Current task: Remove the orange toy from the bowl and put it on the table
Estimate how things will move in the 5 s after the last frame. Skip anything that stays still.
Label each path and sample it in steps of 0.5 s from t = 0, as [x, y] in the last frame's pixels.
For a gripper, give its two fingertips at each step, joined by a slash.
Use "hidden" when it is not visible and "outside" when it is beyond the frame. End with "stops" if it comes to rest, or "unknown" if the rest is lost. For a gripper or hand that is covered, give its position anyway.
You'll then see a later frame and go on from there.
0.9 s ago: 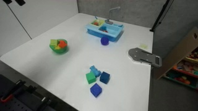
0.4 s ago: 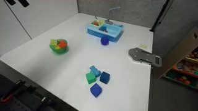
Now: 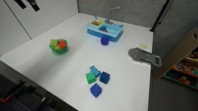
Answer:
orange toy: [62, 44] [62, 44] [62, 44] [62, 44] [62, 44] [62, 44] [62, 44] [62, 44] [62, 44] [62, 43] [64, 40]
gripper: [38, 11]/[26, 9] [50, 24]/[39, 22] [57, 33]/[46, 30] [58, 34]/[48, 31] [62, 39]/[51, 37] [65, 41]/[54, 40] [65, 44]/[54, 44] [66, 44]/[56, 44] [64, 43]/[59, 43] [63, 42]/[62, 42] [63, 39]/[62, 39]

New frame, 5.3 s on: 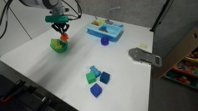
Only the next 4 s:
orange toy: [64, 37] [75, 35] [81, 48] [85, 60] [82, 66] [80, 69] stops
gripper: [64, 36]/[63, 36] [74, 33]/[73, 33] [84, 45]/[83, 45] [85, 59]/[84, 59] [83, 63]/[80, 62] [83, 57]/[74, 54] [76, 47]/[65, 43] [65, 34]/[55, 30] [52, 19]/[41, 15]

